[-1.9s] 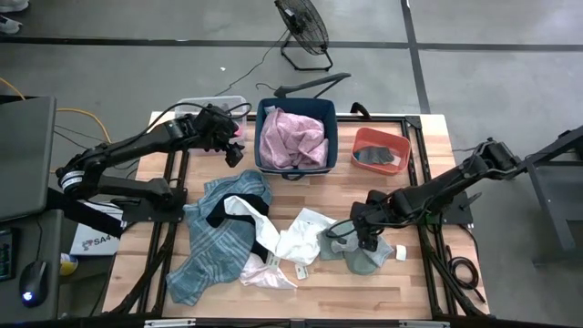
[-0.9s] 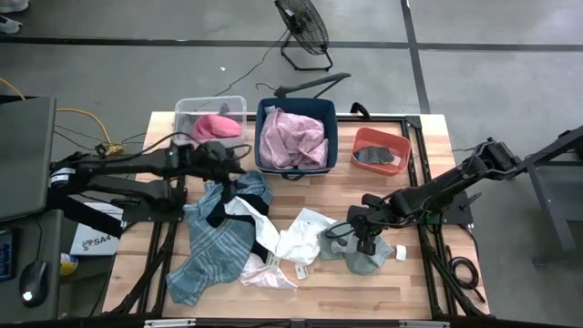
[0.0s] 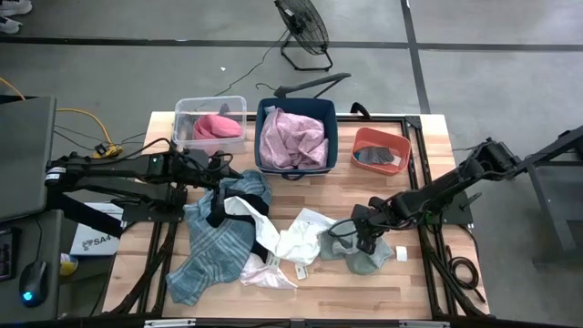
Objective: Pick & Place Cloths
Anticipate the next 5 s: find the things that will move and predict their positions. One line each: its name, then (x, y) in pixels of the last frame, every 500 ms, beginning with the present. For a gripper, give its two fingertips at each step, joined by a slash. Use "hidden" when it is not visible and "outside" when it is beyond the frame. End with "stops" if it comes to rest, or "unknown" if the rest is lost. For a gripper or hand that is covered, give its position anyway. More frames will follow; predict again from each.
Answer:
light grey sock: (363, 243) (364, 241) (363, 232) (366, 206) (379, 161) (386, 147) (383, 153) (381, 155) stops
robot's right gripper: (358, 236)/(361, 227) (362, 238)/(362, 237) (358, 238)/(358, 238) (364, 206)/(364, 205) (374, 156)/(375, 156) (387, 129)/(387, 129) (390, 131)/(390, 131) (384, 139)/(384, 139) (380, 148)/(380, 148) (378, 152)/(379, 152) (372, 146)/(383, 145)

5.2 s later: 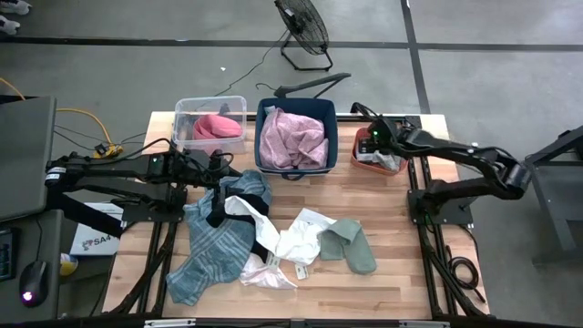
grey-green sock: (349, 246) (349, 246) (349, 246) (349, 246) (349, 246) (346, 241) (341, 233) (352, 191) (361, 154) (376, 148) (381, 151)
robot's right gripper: (369, 144)/(381, 144) (352, 176)/(360, 169) (356, 218)/(356, 205) (360, 236)/(356, 222) (349, 239)/(346, 227) (346, 238)/(346, 237) (344, 222)/(344, 222) (359, 186)/(359, 185) (373, 152)/(373, 152) (397, 141)/(397, 141) (390, 151)/(390, 151)

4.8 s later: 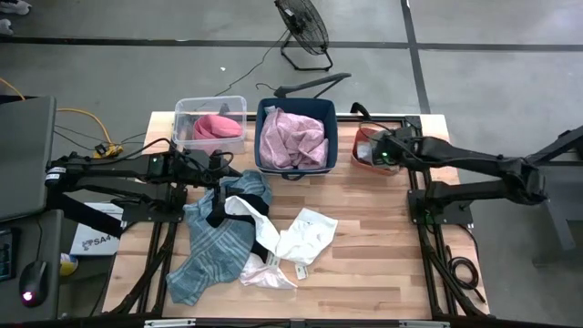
robot's right gripper: (394, 148)/(394, 148) (380, 154)/(380, 154) (374, 153)/(375, 153) (368, 147)/(378, 146) (376, 130)/(389, 131) (375, 133)/(386, 133) (379, 144)/(379, 144) (382, 152)/(383, 152) (375, 146)/(386, 146) (359, 155)/(370, 152) (340, 203)/(345, 191)

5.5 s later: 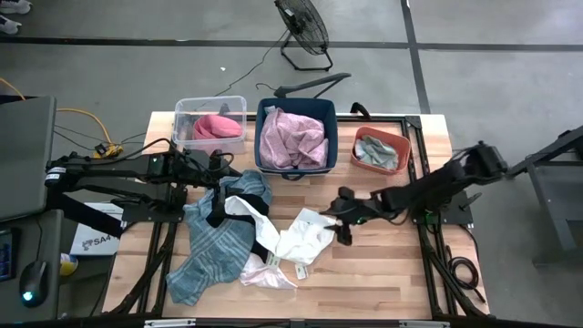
white cloth: (306, 237) (306, 237) (305, 236) (305, 231) (300, 219) (292, 207) (283, 197) (286, 190) (286, 183) (283, 186) (291, 185)
robot's left gripper: (243, 176)/(244, 190) (243, 176)/(244, 190) (243, 176)/(244, 190) (243, 176)/(244, 190) (244, 175)/(245, 189) (251, 173)/(252, 188) (261, 172)/(261, 187) (267, 177)/(264, 194) (278, 180)/(273, 197) (289, 181)/(279, 206) (300, 190)/(288, 213)
robot's right gripper: (324, 228)/(325, 214) (321, 235)/(321, 222) (326, 228)/(327, 224) (320, 222)/(320, 222) (312, 210)/(312, 210) (310, 195)/(310, 195) (299, 182)/(299, 182) (295, 172)/(295, 172) (295, 163)/(295, 163) (295, 164)/(295, 164) (295, 159)/(295, 159)

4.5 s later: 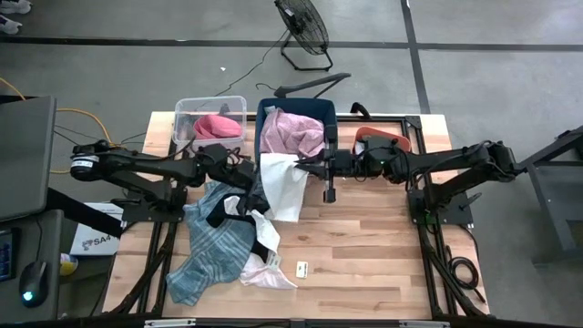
white cloth: (283, 186) (291, 185) (291, 188) (292, 185) (289, 184) (273, 185) (246, 136) (209, 113) (208, 121) (207, 128) (207, 133)
robot's left gripper: (289, 181)/(279, 206) (300, 190)/(288, 213) (298, 194)/(293, 204) (296, 199)/(296, 199) (285, 184)/(285, 184) (272, 169)/(272, 169) (234, 121)/(234, 121) (201, 96)/(201, 96) (203, 90)/(203, 90) (210, 110)/(210, 110) (213, 115)/(213, 115)
robot's right gripper: (295, 164)/(295, 164) (295, 159)/(295, 159) (294, 159)/(294, 159) (301, 157)/(301, 157) (308, 155)/(312, 147) (306, 173)/(315, 152) (307, 181)/(315, 160) stops

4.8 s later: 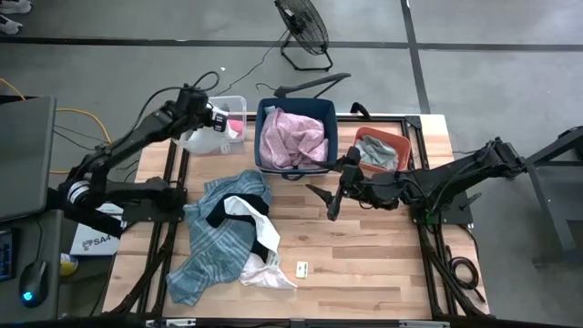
robot's left gripper: (211, 114)/(211, 114) (216, 121)/(216, 121) (219, 128)/(219, 128) (211, 121)/(221, 126) (206, 117)/(218, 123) (212, 128)/(222, 136) (226, 146)/(231, 158) (230, 144)/(235, 156) (229, 148)/(234, 159) stops
robot's right gripper: (307, 184)/(315, 164) (307, 181)/(315, 162) (307, 182)/(315, 162) (307, 182)/(315, 162) (307, 182)/(315, 162) (298, 197)/(304, 178) (269, 209)/(275, 191) (268, 220)/(272, 202) (261, 220)/(270, 206) (259, 224)/(267, 214) (260, 222)/(267, 213)

